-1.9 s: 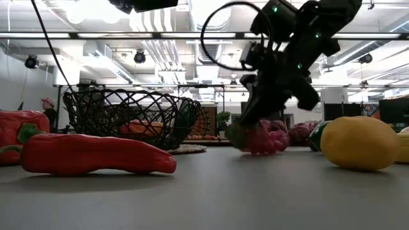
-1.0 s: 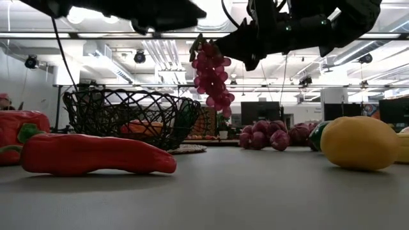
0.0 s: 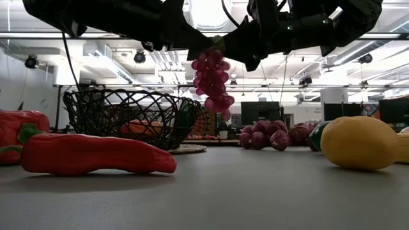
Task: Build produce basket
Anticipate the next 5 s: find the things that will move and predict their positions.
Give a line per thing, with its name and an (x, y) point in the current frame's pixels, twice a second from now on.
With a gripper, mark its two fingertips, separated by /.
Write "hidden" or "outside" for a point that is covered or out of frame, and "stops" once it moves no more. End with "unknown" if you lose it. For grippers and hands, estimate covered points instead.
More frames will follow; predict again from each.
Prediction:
red grape bunch: (213, 79) (214, 70) (197, 78) (179, 87) (162, 95) (162, 113) (162, 115) (160, 116) (149, 127) (144, 131) (144, 131)
robot's left gripper: (206, 43)/(207, 43) (206, 32)/(207, 32) (182, 18)/(182, 18) (145, 36)/(146, 36) (162, 69)/(163, 69) (166, 88)/(167, 88) (163, 91)/(166, 91) (157, 91)/(165, 93) (154, 84)/(163, 86) (176, 33)/(183, 26) (188, 16)/(192, 1)
robot's right gripper: (209, 46)/(210, 50) (226, 39)/(227, 48) (271, 53)/(272, 59) (277, 48)/(279, 52) (278, 55)/(281, 58) (278, 55)/(281, 58) (278, 55)/(281, 58) (278, 55)/(281, 58) (279, 56)/(281, 58) (275, 41)/(276, 41) (277, 22)/(273, 20)

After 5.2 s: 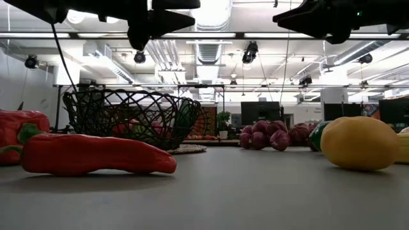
dark green cucumber: (326, 136) (326, 136) (326, 136) (326, 136) (326, 136) (326, 136) (326, 136) (326, 136) (326, 136) (323, 135) (287, 107)
robot's left gripper: (192, 19)/(197, 4) (192, 20)/(197, 6) (192, 27)/(198, 16) (193, 35)/(199, 25) (192, 38)/(199, 30) (182, 30)/(187, 25) (178, 29)/(183, 25) (178, 29)/(183, 25) (178, 29)/(183, 25) (178, 29)/(183, 25) (180, 26)/(185, 19)
robot's right gripper: (277, 23)/(273, 19) (276, 25)/(272, 21) (272, 28)/(268, 24) (263, 38)/(259, 35) (259, 43)/(256, 45) (272, 89)/(271, 95) (320, 93)/(312, 97) (369, 116)/(347, 116) (355, 132)/(336, 128) (350, 144)/(336, 139) (284, 115)/(277, 115)

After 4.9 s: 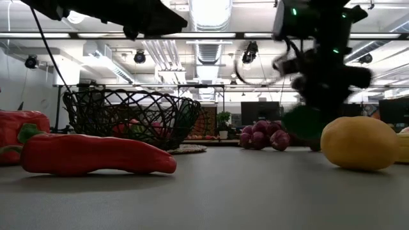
dark green cucumber: (306, 122) (212, 47) (203, 52) (203, 55) (204, 56) (203, 56) (202, 54) (202, 53) (194, 56) (145, 67) (119, 82)
robot's left gripper: (180, 28)/(184, 23) (183, 11)/outside (195, 26)/(201, 10) (203, 37)/(212, 27) (204, 37)/(209, 32) (205, 39)/(210, 33) (198, 48)/(207, 42) (201, 49)/(208, 44) (189, 49)/(198, 45) (121, 63)/(133, 63) (119, 73)/(131, 77)
robot's right gripper: (316, 127)/(306, 124) (210, 56)/(211, 61) (201, 62)/(203, 66) (202, 63)/(203, 67) (202, 64)/(204, 68) (202, 64)/(204, 69) (200, 57)/(202, 63) (200, 58)/(203, 64) (196, 49)/(202, 58) (208, 47)/(214, 54) (212, 59)/(218, 65)

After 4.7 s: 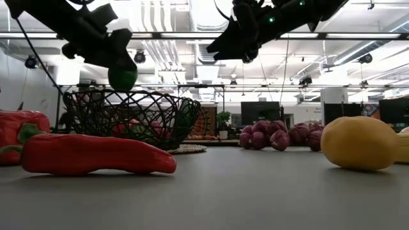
dark green cucumber: (122, 72) (117, 91) (115, 110) (115, 120) (115, 124) (112, 125) stops
robot's left gripper: (121, 67)/(133, 67) (117, 80)/(129, 85) (113, 103)/(127, 108) (112, 112)/(128, 114) (111, 113)/(132, 115) (120, 105)/(140, 107) (136, 75)/(153, 73) (156, 46)/(167, 40) (143, 37)/(150, 30) (157, 16)/outside (171, 8)/outside
robot's right gripper: (208, 50)/(214, 58) (213, 60)/(219, 67) (230, 55)/(235, 63) (234, 50)/(238, 59) (236, 56)/(240, 65) (237, 59)/(241, 68) (238, 58)/(243, 69) (246, 45)/(250, 62) (246, 81)/(254, 88) (269, 113)/(279, 114) (294, 112)/(299, 113)

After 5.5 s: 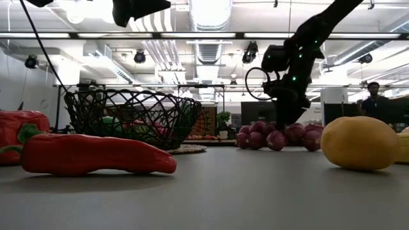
bunch of red onions: (280, 136) (277, 137) (274, 133) (263, 109) (244, 80) (237, 73) (241, 90) (253, 130) (256, 137) stops
robot's left gripper: (169, 3)/outside (168, 0)/outside outside (169, 3)/outside (170, 10)/outside (168, 12)/(174, 2) (167, 11)/(169, 7) (153, 12)/(155, 6) (154, 10)/(156, 4) (154, 8)/(157, 1) (153, 12)/(158, 6)
robot's right gripper: (278, 128)/(286, 129) (270, 138)/(277, 139) (274, 133)/(274, 133) (267, 97)/(267, 97) (252, 69)/(252, 69) (244, 58)/(244, 58) (241, 52)/(241, 52) (237, 40)/(237, 40) (240, 63)/(240, 64) (253, 96)/(266, 103) (233, 106)/(251, 115)

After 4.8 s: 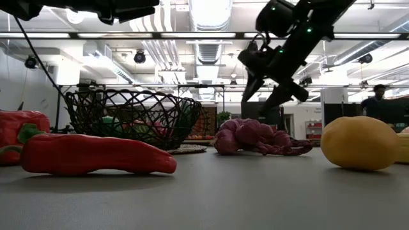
bunch of red onions: (256, 137) (255, 137) (252, 138) (250, 135) (249, 109) (226, 56) (187, 52) (173, 74) (160, 96) (148, 110) (139, 111)
robot's left gripper: (153, 10)/(157, 2) (153, 12)/(158, 6) (153, 14)/(157, 8) (153, 14)/(157, 8) (152, 14)/(157, 9) outside outside outside outside outside (131, 12)/(140, 6)
robot's right gripper: (243, 103)/(259, 111) (226, 116)/(244, 123) (224, 140)/(242, 142) (231, 136)/(238, 137) (235, 93)/(241, 95) (220, 35)/(224, 39) (183, 30)/(188, 35) (174, 53)/(179, 57) (172, 57)/(180, 63) (175, 64)/(184, 69) (211, 45)/(215, 50)

